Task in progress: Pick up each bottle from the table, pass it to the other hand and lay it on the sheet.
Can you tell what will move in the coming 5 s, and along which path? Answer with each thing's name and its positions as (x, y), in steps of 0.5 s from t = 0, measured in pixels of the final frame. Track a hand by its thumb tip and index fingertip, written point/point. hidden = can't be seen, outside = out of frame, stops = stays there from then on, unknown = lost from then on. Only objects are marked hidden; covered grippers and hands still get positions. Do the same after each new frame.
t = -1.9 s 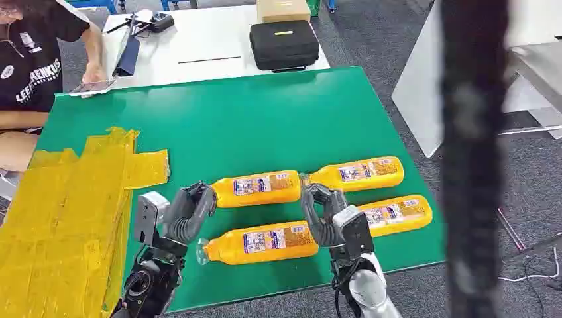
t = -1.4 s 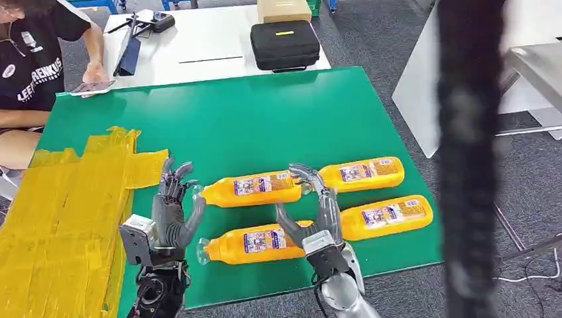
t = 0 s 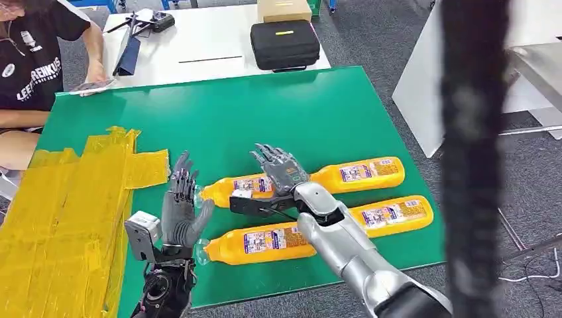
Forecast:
orange detergent bottle: (251, 189) (252, 189) (252, 189) (253, 188) (253, 186) (255, 163) (263, 119) (264, 119) (226, 138) (210, 146) (201, 150)
left robot hand: (210, 201)/(187, 153) (211, 198)/(187, 150) (211, 194)/(187, 147) (212, 193)/(188, 146) (212, 194)/(187, 144) (209, 194)/(182, 143) (203, 193)/(176, 139) (214, 184)/(190, 132) (221, 171)/(200, 131) (213, 158)/(200, 117) (210, 150)/(205, 113)
right robot hand: (256, 197)/(251, 153) (261, 198)/(256, 159) (265, 200)/(261, 165) (269, 201)/(265, 169) (274, 199)/(270, 170) (277, 185)/(279, 156) (276, 158)/(292, 127) (265, 162)/(292, 132) (236, 183)/(257, 147) (224, 190)/(240, 151) (216, 194)/(230, 154)
human hand on the right: (86, 82)/(85, 95) (86, 82)/(86, 95) (86, 82)/(86, 96) (86, 82)/(86, 96) (88, 83)/(86, 96) (89, 83)/(86, 96) (89, 83)/(86, 96) (88, 83)/(86, 96) (86, 81)/(85, 95) (82, 74)/(82, 89) (82, 69)/(79, 86)

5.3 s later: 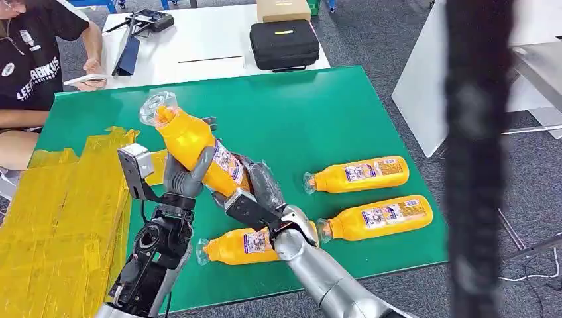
orange detergent bottle: (202, 150) (181, 145) (139, 137) (120, 148) (112, 177) (110, 188) (96, 168) (86, 142) (101, 106) (97, 87) (100, 87)
left robot hand: (211, 148)/(213, 120) (194, 141)/(184, 121) (162, 133)/(134, 109) (150, 150)/(119, 114) (146, 174)/(123, 143) (148, 184)/(119, 150) (154, 182)/(126, 141) (156, 177)/(130, 135) (142, 167)/(106, 132) (140, 167)/(101, 131) (145, 168)/(106, 132)
right robot hand: (216, 194)/(231, 154) (217, 200)/(235, 151) (226, 200)/(251, 139) (239, 192)/(268, 134) (247, 195)/(271, 137) (246, 198)/(269, 141) (245, 215)/(257, 163) (245, 238)/(245, 190) (253, 262)/(244, 218) (261, 267)/(252, 225) (267, 260)/(264, 213)
human hand on the left: outside outside outside outside outside outside outside (68, 127)/(56, 143) (83, 108)/(96, 128) (90, 99)/(107, 109) (84, 94)/(90, 99)
human hand on the right: (85, 68)/(78, 87) (83, 75)/(83, 93) (81, 80)/(83, 93) (79, 82)/(82, 93) (77, 82)/(80, 94) (79, 79)/(82, 95) (83, 80)/(82, 96) (84, 82)/(82, 96) (85, 82)/(83, 95) outside outside

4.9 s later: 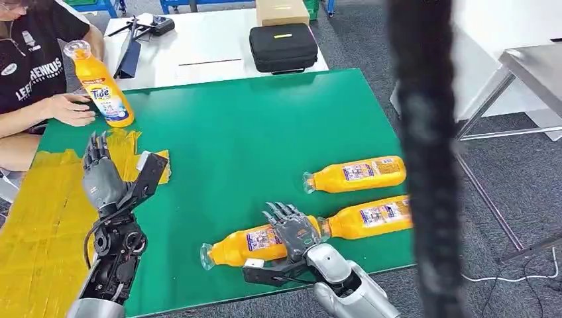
orange detergent bottle: (263, 242) (263, 237) (270, 211) (282, 184) (282, 167) (261, 164) (245, 165) (236, 170) (226, 175) stops
left robot hand: (143, 169)/(104, 133) (151, 166)/(113, 131) (183, 167)/(144, 129) (205, 174)/(175, 127) (222, 181)/(198, 130) (239, 188)/(212, 142) (246, 190)/(224, 140) (241, 185)/(231, 121) (234, 179)/(226, 120) (233, 180)/(228, 131) (234, 182)/(232, 145)
right robot hand: (266, 261)/(263, 213) (272, 257)/(266, 216) (281, 234)/(285, 194) (286, 210)/(304, 170) (283, 197)/(307, 155) (267, 197)/(287, 153) (253, 198)/(270, 153) (243, 202)/(256, 157) (233, 207)/(248, 164) (231, 209)/(246, 166) (230, 209)/(245, 168)
human hand on the left: (86, 95)/(91, 99) (76, 91)/(86, 97) (73, 91)/(83, 97) (72, 91)/(81, 96) (71, 90)/(80, 95) (70, 90)/(79, 95) (71, 89)/(81, 94) (73, 88)/(85, 91) (71, 87)/(82, 91) (69, 86)/(80, 90) (67, 84)/(79, 88)

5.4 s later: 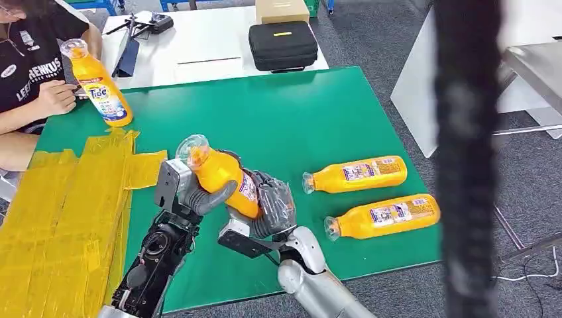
orange detergent bottle: (224, 178) (221, 179) (188, 177) (148, 177) (119, 185) (121, 176) (143, 147) (165, 119) (182, 98) (191, 88) (168, 43)
left robot hand: (234, 184)/(235, 156) (231, 179)/(230, 150) (208, 170)/(182, 149) (182, 168)/(144, 147) (166, 178)/(139, 150) (166, 179)/(140, 149) (172, 177)/(145, 145) (178, 175)/(150, 142) (181, 173)/(153, 138) (179, 170)/(153, 134) (177, 169)/(151, 134)
right robot hand: (230, 210)/(245, 170) (227, 221)/(244, 160) (250, 213)/(277, 152) (285, 200)/(322, 145) (304, 196)/(348, 144) (312, 193)/(352, 143) (318, 192)/(345, 142) (325, 192)/(337, 140) (332, 192)/(338, 141) (342, 193)/(350, 145) (356, 192)/(362, 153)
human hand on the left: (65, 83)/(77, 86) (66, 82)/(77, 86) (67, 81)/(78, 86) (67, 81)/(78, 86) (67, 81)/(77, 85) (64, 81)/(75, 85) (58, 80)/(68, 85) (52, 79)/(62, 85) (82, 83)/(95, 82) (168, 93)/(187, 75) (150, 53)/(168, 63)

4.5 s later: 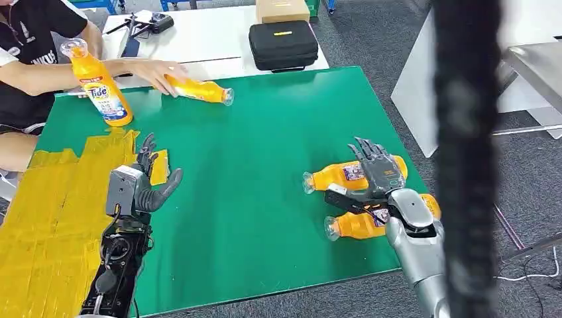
orange detergent bottle: (191, 88) (168, 43) (158, 58) (154, 64) stops
orange detergent bottle: (357, 175) (357, 175) (358, 174) (359, 170) (359, 164) (358, 143) (357, 117) (308, 129) (252, 142) (231, 147) (222, 155)
left robot hand: (179, 170)/(153, 134) (177, 169)/(151, 134) (182, 169)/(157, 134) (185, 168)/(161, 134) (187, 169)/(163, 135) (196, 174)/(174, 138) (220, 186)/(208, 138) (237, 195)/(229, 138) (241, 188)/(225, 139) (237, 186)/(218, 142) (233, 183)/(212, 144)
right robot hand: (342, 193)/(350, 145) (356, 192)/(362, 153) (365, 189)/(369, 155) (373, 185)/(377, 158) (373, 183)/(380, 157) (363, 170)/(382, 143) (337, 150)/(374, 132) (287, 164)/(324, 147) (241, 182)/(274, 155) (229, 191)/(254, 156) (224, 200)/(246, 163)
human hand on the left: (168, 93)/(187, 75) (150, 53)/(168, 63) (147, 72)/(168, 82) (130, 78)/(150, 91) (71, 76)/(80, 84) (69, 84)/(79, 90) (69, 84)/(80, 90) (70, 84)/(82, 89) (69, 84)/(82, 88) stops

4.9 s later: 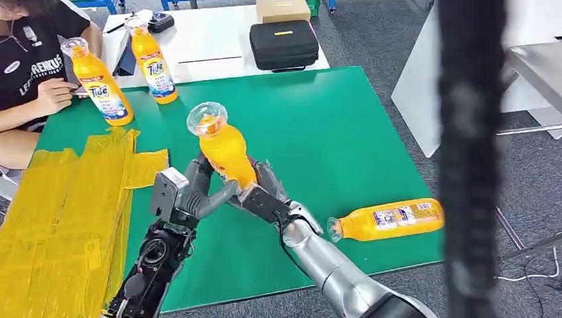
orange detergent bottle: (224, 151) (212, 170) (212, 174) (207, 176) (198, 170) (164, 166) (119, 177) (88, 191) (94, 205) (102, 204) (109, 204)
left robot hand: (235, 184)/(213, 144) (226, 180)/(206, 145) (226, 183)/(219, 138) (218, 184)/(209, 150) (207, 175)/(197, 147) (174, 160)/(151, 141) (138, 172)/(104, 155) (115, 190)/(75, 170) (124, 202)/(92, 176) (138, 198)/(106, 172) (148, 193)/(115, 170)
right robot hand: (226, 196)/(248, 159) (217, 214)/(239, 178) (220, 218)/(239, 180) (216, 222)/(234, 180) (211, 225)/(225, 174) (213, 224)/(227, 159) (267, 211)/(293, 152) (321, 200)/(359, 150) (342, 202)/(383, 152) (349, 208)/(381, 157) (351, 213)/(377, 162)

